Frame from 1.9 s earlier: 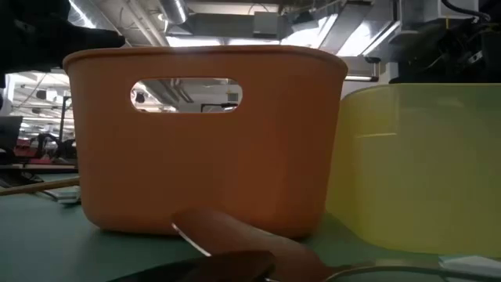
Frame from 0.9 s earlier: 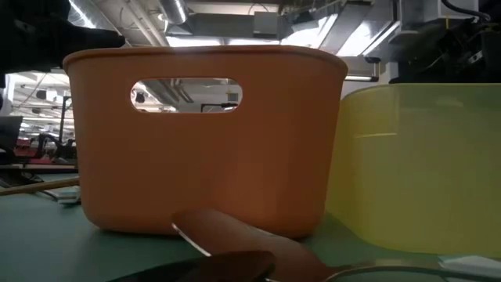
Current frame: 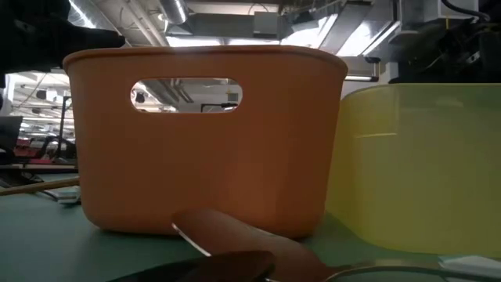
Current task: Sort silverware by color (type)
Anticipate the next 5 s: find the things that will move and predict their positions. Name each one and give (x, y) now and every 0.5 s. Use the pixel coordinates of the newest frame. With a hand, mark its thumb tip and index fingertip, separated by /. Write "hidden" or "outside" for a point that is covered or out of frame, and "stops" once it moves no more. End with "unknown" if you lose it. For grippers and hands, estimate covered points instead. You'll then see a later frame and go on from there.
right robot hand: (419, 94)/(389, 81) (414, 92)/(386, 79) (410, 88)/(385, 73) (403, 76)/(386, 59) (390, 68)/(371, 59) (385, 85)/(365, 88) (389, 115)/(365, 112) (378, 140)/(350, 141) (368, 157)/(341, 161) (366, 160)/(341, 165) (364, 163)/(341, 168)

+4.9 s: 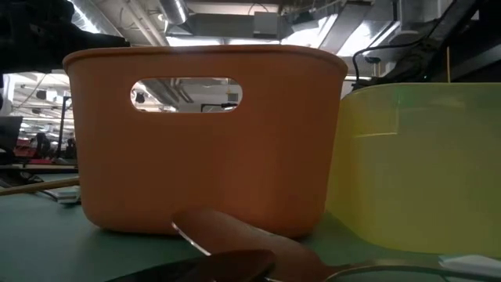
plastic-wrapped silver spoon: hidden hidden hidden hidden hidden hidden (384, 56) (405, 33) (429, 30) (416, 62) (398, 88)
right robot hand: (364, 163)/(341, 168) (361, 166)/(341, 170) (357, 166)/(341, 170) (361, 151)/(343, 152) (368, 123)/(348, 123) (366, 86)/(347, 82) (356, 51)/(336, 40) (350, 29)/(328, 15) (364, 27)/(340, 12) (367, 55)/(343, 37) (361, 87)/(336, 68)

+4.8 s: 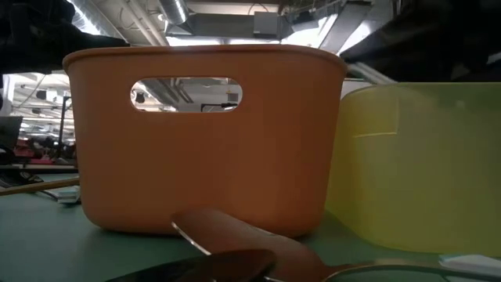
orange plastic basket: (204, 139) (200, 139) (196, 139) (194, 139) (194, 139) (191, 139) (187, 139) stops
plastic-wrapped silver spoon: (398, 88) hidden hidden hidden hidden (343, 117) hidden hidden hidden hidden hidden
right robot hand: (364, 77)/(340, 56) (357, 98)/(333, 81) (351, 119)/(325, 106) (348, 126)/(322, 116) (347, 126)/(321, 115) (345, 124)/(320, 113) (365, 82)/(331, 57) (404, 44)/(361, 15) (431, 45)/(383, 30) (404, 70)/(368, 64) (405, 107)/(376, 109)

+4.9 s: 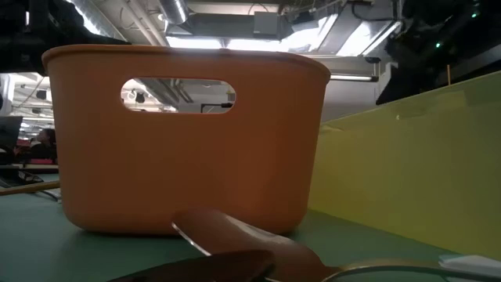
thin gold utensil: hidden hidden hidden hidden hidden hidden hidden hidden (291, 61) (286, 47) (282, 35)
left robot hand: (102, 60)/(131, 45) (102, 60)/(131, 45) (102, 60)/(131, 45) (102, 60)/(131, 45) (102, 60)/(131, 45) (102, 60)/(131, 45) (102, 60)/(131, 45) (99, 52)/(130, 28) (104, 49)/(139, 20) (131, 46)/(171, 14) (164, 43)/(211, 9)
right robot hand: (407, 100)/(377, 103) (399, 132)/(372, 135) (386, 145)/(360, 148) (373, 159)/(349, 161) (365, 162)/(342, 163) (360, 157)/(339, 159) (354, 147)/(335, 149) (337, 122)/(322, 117) (317, 96)/(301, 85) (311, 78)/(288, 62) (309, 68)/(282, 49)

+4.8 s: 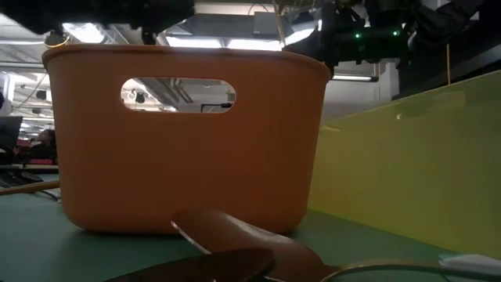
thin gold utensil: (282, 36) (281, 34) (281, 33) (280, 33) (281, 34) (282, 33) (282, 33) (282, 33) (283, 32) (290, 28) (300, 43)
left robot hand: (149, 45)/(194, 11) (186, 41)/(236, 6) (207, 44)/(262, 16) (219, 51)/(276, 35) (220, 48)/(280, 26) (225, 48)/(285, 20) (227, 49)/(287, 20) (227, 49)/(287, 20) (228, 49)/(288, 18) (235, 43)/(294, 9) (250, 49)/(284, 18)
right robot hand: (309, 69)/(283, 49) (309, 68)/(281, 48) (309, 67)/(281, 47) (309, 67)/(281, 47) (312, 68)/(281, 47) (323, 69)/(279, 43) (324, 70)/(279, 43) (325, 70)/(281, 42) (334, 62)/(291, 28) (360, 38)/(323, 3) (362, 52)/(322, 21)

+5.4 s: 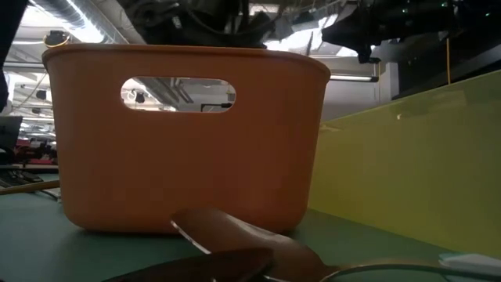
thin gold utensil: (308, 55) (320, 74) (319, 78) (323, 117) (327, 117) hidden hidden hidden hidden hidden hidden
left robot hand: (262, 53)/(276, 25) (271, 61)/(294, 41) (275, 60)/(299, 41) (278, 87)/(302, 79) (280, 92)/(303, 85) (279, 92)/(304, 86) (278, 92)/(304, 86) (276, 91)/(303, 84) (268, 78)/(300, 68) (240, 70)/(275, 66) (203, 69)/(234, 80)

